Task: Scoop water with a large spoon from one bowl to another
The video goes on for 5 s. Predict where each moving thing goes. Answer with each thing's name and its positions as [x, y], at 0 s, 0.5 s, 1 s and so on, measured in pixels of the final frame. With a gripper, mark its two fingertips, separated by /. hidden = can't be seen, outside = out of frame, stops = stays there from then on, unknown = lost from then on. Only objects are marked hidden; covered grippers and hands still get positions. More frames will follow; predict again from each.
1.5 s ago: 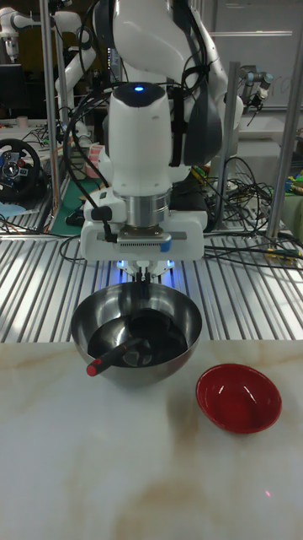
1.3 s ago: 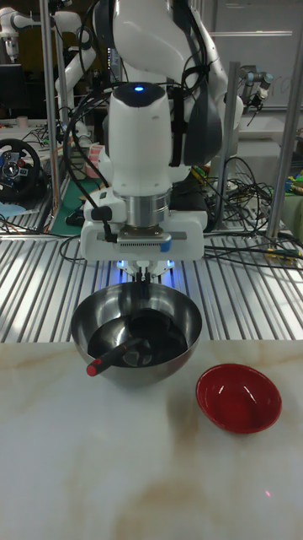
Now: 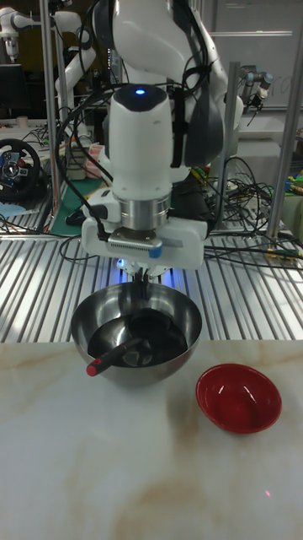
robot gripper: [139, 298]/[145, 299] [134, 304]/[139, 305] [128, 309]/[133, 310] [124, 313]/[130, 314] [124, 313]/[129, 314] [123, 313]/[129, 314] [122, 313]/[129, 314] [119, 312]/[131, 315] [116, 311]/[134, 316] [113, 311]/[137, 317] [111, 310]/[139, 318]

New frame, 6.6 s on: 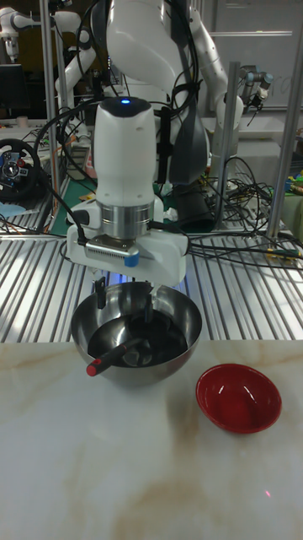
robot gripper: [101, 308]/[148, 322] [99, 319]/[145, 333] [97, 331]/[143, 345] [96, 337]/[141, 351] [97, 339]/[141, 353] [97, 345]/[141, 358] [97, 349]/[141, 363] [98, 351]/[141, 364] [98, 352]/[141, 365] [98, 353]/[141, 365] [98, 356]/[141, 366]

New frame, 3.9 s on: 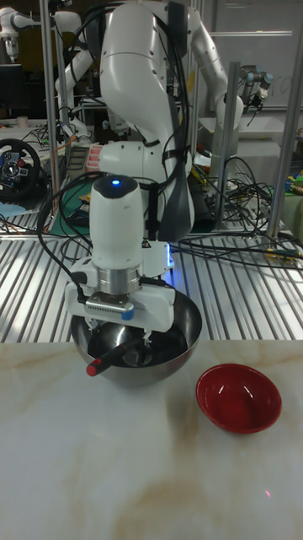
black ladle with red-tipped handle: [130, 342] [130, 342] [130, 342] [129, 342] [129, 342] [128, 343] [128, 343] [128, 341] [128, 334] [126, 318] [126, 313]
robot gripper: [98, 352]/[141, 364] [98, 353]/[141, 365] [98, 354]/[142, 365] [101, 357]/[136, 365] [106, 359]/[130, 364] [110, 360]/[124, 363] [110, 360]/[124, 363] [110, 358]/[124, 362] [109, 350]/[123, 354] [106, 332]/[122, 337] [105, 326]/[120, 331]

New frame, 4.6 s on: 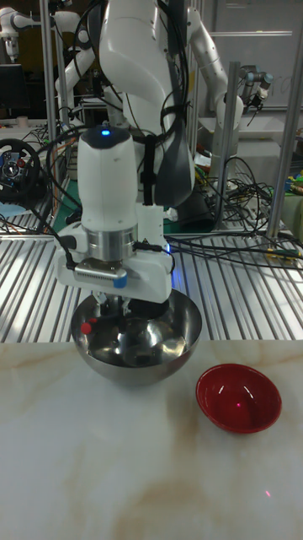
black ladle with red-tipped handle: [126, 315] [125, 312] [125, 310] [128, 309] [131, 307] [133, 307] [137, 307] [141, 306] [145, 306] [147, 306] [148, 307]
robot gripper: [106, 328]/[122, 333] [104, 325]/[120, 330] [103, 321]/[119, 327] [105, 320]/[121, 325] [109, 319]/[125, 325] [111, 319]/[127, 324] [114, 318]/[130, 324] [118, 318]/[133, 324] [121, 318]/[137, 324] [123, 318]/[139, 324] [124, 319]/[140, 325]

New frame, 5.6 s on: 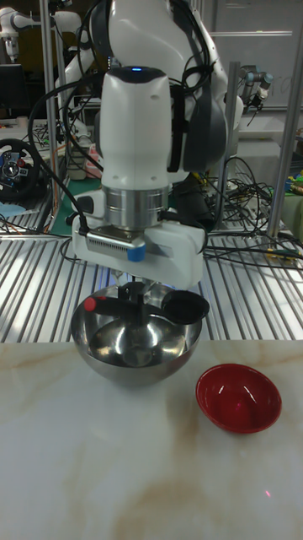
black ladle with red-tipped handle: [149, 308] [149, 308] [149, 309] [148, 310] [150, 310] [152, 311] [156, 311] [169, 316] [178, 324] [184, 330] [191, 338]
robot gripper: [125, 319]/[141, 326] [125, 320]/[141, 326] [124, 320]/[140, 326] [124, 320]/[140, 326] [125, 320]/[141, 326] [127, 319]/[143, 325] [130, 320]/[147, 326] [142, 324]/[159, 331] [151, 331]/[168, 338] [156, 337]/[173, 346] [163, 345]/[179, 354]

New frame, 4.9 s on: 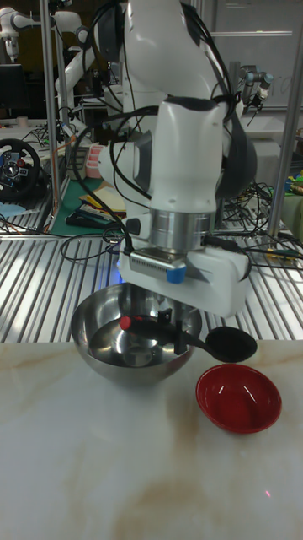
black ladle with red-tipped handle: [191, 338] [195, 346] [200, 355] [201, 361] [202, 367] [204, 369] [205, 372] [208, 373] [212, 374] [217, 375] [218, 375]
robot gripper: [163, 345]/[179, 354] [167, 352]/[183, 362] [172, 360]/[187, 371] [173, 367]/[188, 377] [175, 373]/[190, 383] [176, 375]/[191, 386] [178, 378]/[193, 388] [181, 381]/[195, 391] [185, 383]/[199, 392] [189, 386]/[203, 393] [190, 387]/[205, 394]

